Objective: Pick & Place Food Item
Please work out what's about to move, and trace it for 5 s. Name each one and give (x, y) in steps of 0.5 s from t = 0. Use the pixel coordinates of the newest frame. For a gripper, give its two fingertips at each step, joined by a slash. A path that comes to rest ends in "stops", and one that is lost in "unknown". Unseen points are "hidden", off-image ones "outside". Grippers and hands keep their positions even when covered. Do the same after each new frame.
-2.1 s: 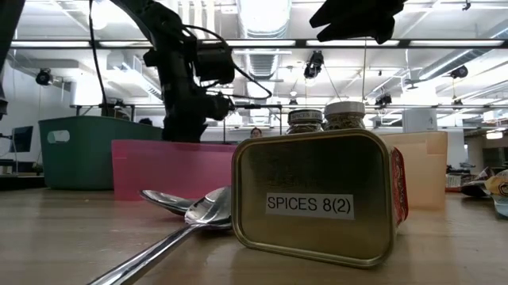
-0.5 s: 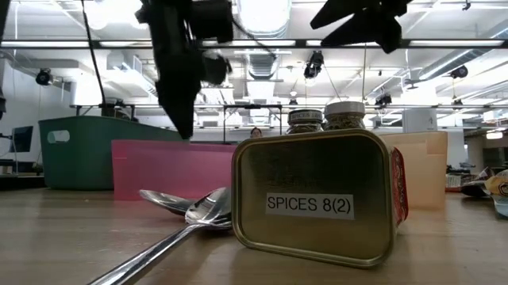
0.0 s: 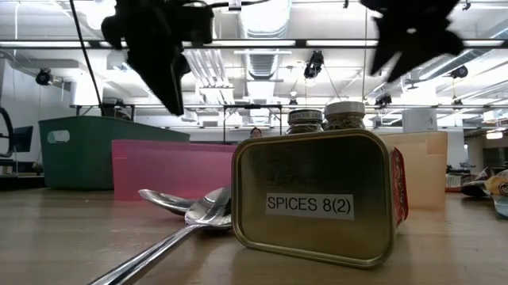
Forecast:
red-brown snack packet: (454, 182) (454, 182) (454, 182) (454, 182) (454, 182) (454, 182) (454, 183) (454, 183) (454, 184) (454, 183) (451, 172)
robot's left gripper: (180, 114)/(175, 113) (180, 133)/(177, 134) (196, 127)/(193, 129) (207, 121)/(204, 122) (204, 123)/(200, 124) (204, 123)/(200, 124) (204, 123)/(199, 125) (208, 120)/(204, 120) (202, 124)/(197, 125) (196, 128)/(191, 129) (195, 128)/(190, 129)
robot's right gripper: (373, 76)/(388, 83) (454, 93)/(475, 96) outside (498, 128)/outside (482, 159)/(491, 152) (488, 179)/(496, 171) (478, 178)/(488, 171) (475, 180)/(485, 171) (474, 184)/(482, 177) (475, 183)/(475, 183) (477, 171)/(477, 171)

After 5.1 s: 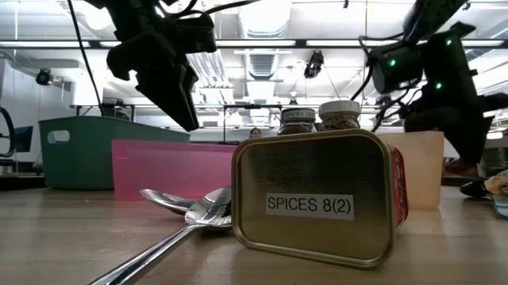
red-brown snack packet: (451, 169) (429, 140) (403, 100) (375, 58) (348, 16) (341, 6) hidden hidden hidden (279, 17) (278, 23)
robot's left gripper: (196, 127)/(191, 129) (219, 94)/(217, 91) (252, 57)/(248, 60) (277, 6)/(274, 14) outside outside outside outside outside (244, 11)/(244, 11) (251, 25)/(251, 25)
robot's right gripper: (476, 165)/(476, 165) (462, 137)/(462, 137) (424, 89)/(424, 89) (400, 43)/(400, 43) (385, 20)/(385, 20) (377, 0)/(377, 1) outside outside outside outside outside/(297, 15)

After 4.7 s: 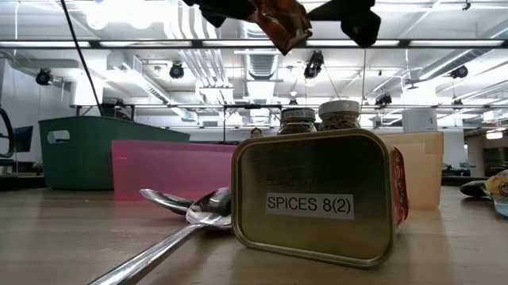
red-brown snack packet: (279, 17) (277, 27) (272, 31) (271, 21) hidden hidden hidden (254, 14) (258, 16) (264, 18) (271, 20)
robot's left gripper: (248, 15)/(248, 15) (251, 26)/(251, 26) (242, 29)/(242, 29) (238, 19)/(235, 13) outside outside outside outside outside outside outside
robot's right gripper: outside/(308, 17) outside/(281, 12) (252, 18)/(255, 22) (253, 7)/(253, 8) outside outside outside outside outside outside/(295, 11) outside

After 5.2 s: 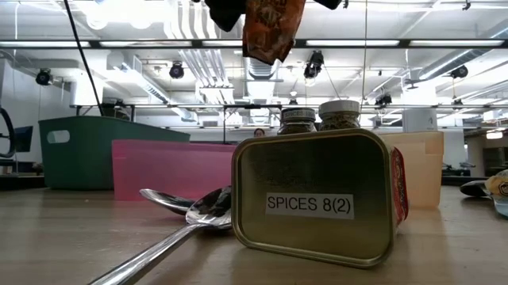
red-brown snack packet: (273, 21) (308, 43) (344, 66) (341, 123) hidden hidden hidden hidden hidden hidden hidden
robot's left gripper: (262, 6)/outside (230, 29)/(215, 5) (195, 39)/(179, 12) (187, 47)/(170, 23) stops
robot's right gripper: outside (308, 6)/(308, 7) (351, 48)/(351, 48) (348, 106)/(348, 106) (341, 128)/(341, 128) (337, 132)/(337, 132) (336, 132)/(336, 132) (336, 132)/(336, 132) (332, 133)/(337, 136) (321, 112)/(331, 120) (365, 92)/(377, 98)

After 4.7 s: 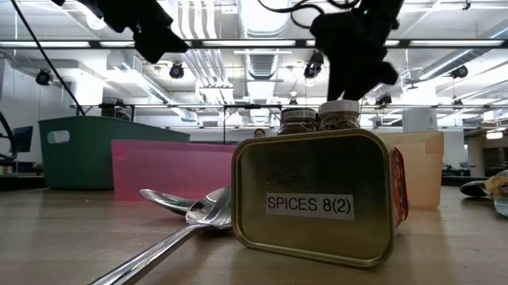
yellow Maruchan ramen packet: (503, 184) (503, 184) (503, 184) (503, 184) (504, 184) (503, 170) (487, 126) (454, 70) (426, 57) (371, 49) (342, 40)
robot's left gripper: (186, 49)/(170, 24) (186, 50)/(170, 24) (186, 50)/(170, 23) (185, 50)/(170, 23) (185, 50)/(170, 23) (185, 50)/(171, 22) (202, 24)/outside (236, 24)/outside (262, 28)/outside (277, 22)/outside (284, 24)/outside
robot's right gripper: (331, 103)/(342, 110) (396, 91)/(408, 96) outside outside outside outside outside (453, 44)/(453, 44) (426, 40)/(426, 40) (364, 35)/(364, 35) (335, 22)/(335, 22)

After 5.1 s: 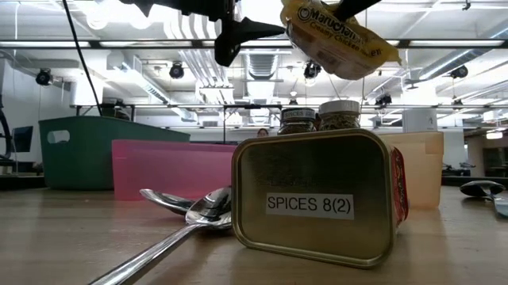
yellow Maruchan ramen packet: (338, 38) (331, 31) (326, 26) (332, 22) (324, 26) (296, 36) (235, 48) (180, 62) (151, 91) (148, 115) (149, 130)
robot's left gripper: (284, 26)/outside (288, 41)/(296, 2) (296, 33)/outside (298, 14)/(298, 10) (294, 8)/(294, 8) outside (230, 7)/(230, 7) (174, 27)/(174, 27) (151, 67)/(151, 67) (152, 95)/(152, 95) (154, 112)/(154, 112)
robot's right gripper: (335, 22)/(335, 22) (323, 13)/(323, 13) (316, 11)/(316, 11) (317, 11)/(317, 11) (318, 12)/(318, 12) outside outside (334, 12)/(341, 17) (350, 51)/(360, 52) (367, 69)/(378, 71) (370, 75)/(380, 76)

